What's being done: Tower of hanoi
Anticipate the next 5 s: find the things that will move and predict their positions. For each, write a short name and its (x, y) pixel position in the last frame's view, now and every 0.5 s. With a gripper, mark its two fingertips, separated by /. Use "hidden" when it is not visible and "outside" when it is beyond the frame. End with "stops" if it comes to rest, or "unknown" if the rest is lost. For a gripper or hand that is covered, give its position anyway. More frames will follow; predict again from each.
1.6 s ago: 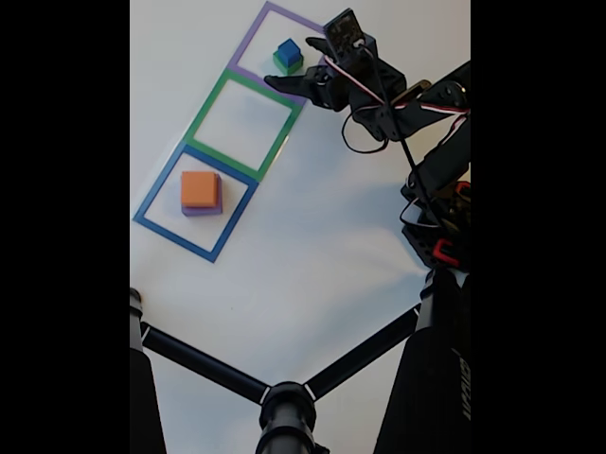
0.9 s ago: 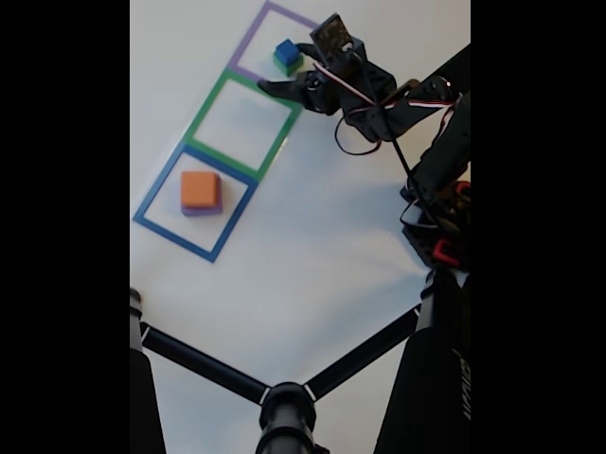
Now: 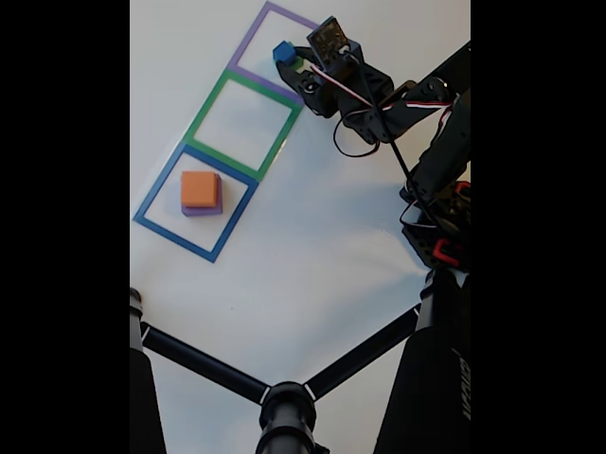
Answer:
small blue cube: (285, 54) (303, 64) (320, 74) (338, 84) (282, 103) (252, 113) (246, 108) (246, 115) stops
black robot gripper: (293, 49)/(277, 62) (310, 59)/(297, 74) (328, 69)/(316, 85) (346, 78)/(335, 96) (291, 96)/(277, 114) (259, 104)/(247, 123) (256, 99)/(242, 118) (254, 103)/(238, 131) (251, 93)/(233, 125) (271, 64)/(255, 88) (333, 48)/(323, 61)

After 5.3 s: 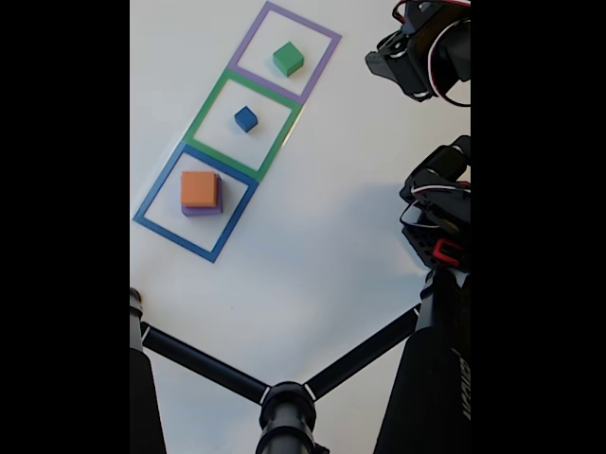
green cube: (288, 60) (288, 60) (288, 60) (288, 60) (288, 60) (288, 60) (286, 57) (283, 53) (293, 41) (311, 52) (329, 83)
black robot gripper: (378, 45)/(366, 58) (354, 41)/(324, 69) (328, 49)/(288, 85) (317, 41)/(276, 75) (311, 44)/(272, 78) (305, 47)/(267, 81) (301, 46)/(268, 74) (296, 45)/(271, 66) (303, 34)/(282, 51) (321, 43)/(301, 65) (341, 70)/(321, 100)

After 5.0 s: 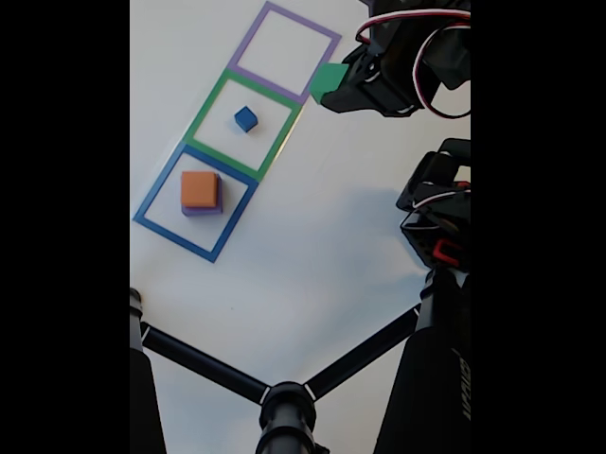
green cube: (329, 83) (319, 108) (301, 149) (226, 173) (203, 172) (197, 177) (195, 180) stops
black robot gripper: (341, 70)/(321, 100) (328, 88)/(312, 127) (305, 127)/(297, 167) (229, 153)/(223, 190) (209, 153)/(201, 189) (202, 159)/(195, 191) (198, 162)/(192, 195) (198, 164)/(192, 197) (196, 163)/(190, 203) (189, 152)/(182, 195) (232, 119)/(226, 146)

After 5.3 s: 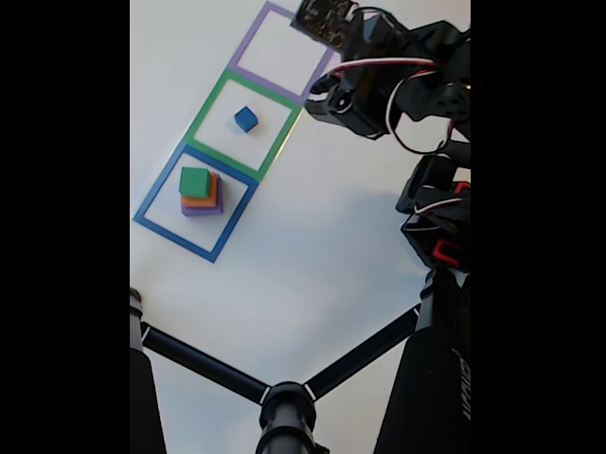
black robot gripper: (311, 90)/(305, 105) (376, 67)/(367, 81) (329, 71)/(300, 113) (280, 77)/(250, 126) (271, 85)/(242, 133) (266, 91)/(239, 139) (261, 96)/(236, 144) (255, 101)/(232, 149) (255, 106)/(233, 148) (253, 107)/(233, 143) (250, 108)/(233, 136)

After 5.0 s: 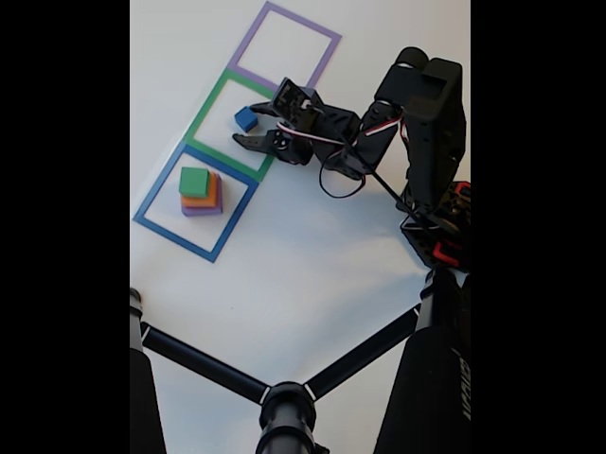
small blue cube: (246, 119) (245, 117) (247, 118) (253, 102) (288, 94) (328, 108) (329, 132) (249, 161) (230, 164) (212, 168) (193, 171)
black robot gripper: (250, 108)/(233, 136) (245, 106)/(233, 125) (248, 107)/(235, 127) (255, 93)/(242, 113) (290, 85)/(277, 110) (326, 95)/(316, 128) (325, 117)/(318, 152) (245, 148)/(240, 177) (227, 151)/(221, 179) (208, 154)/(202, 181) (189, 157)/(184, 184)

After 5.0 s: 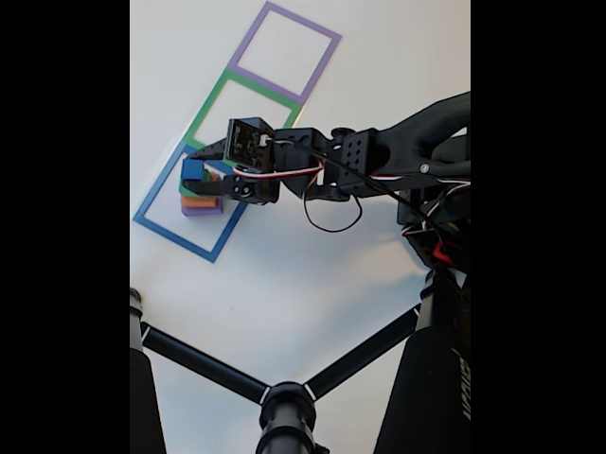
black robot gripper: (189, 157)/(184, 184) (188, 158)/(181, 194) (180, 154)/(173, 199) (171, 132)/(166, 166) (232, 102)/(228, 120) (286, 89)/(282, 101) (286, 93)/(283, 97) (289, 99)/(286, 97) (303, 118)/(300, 116) (317, 136)/(314, 134) (331, 155)/(328, 153)

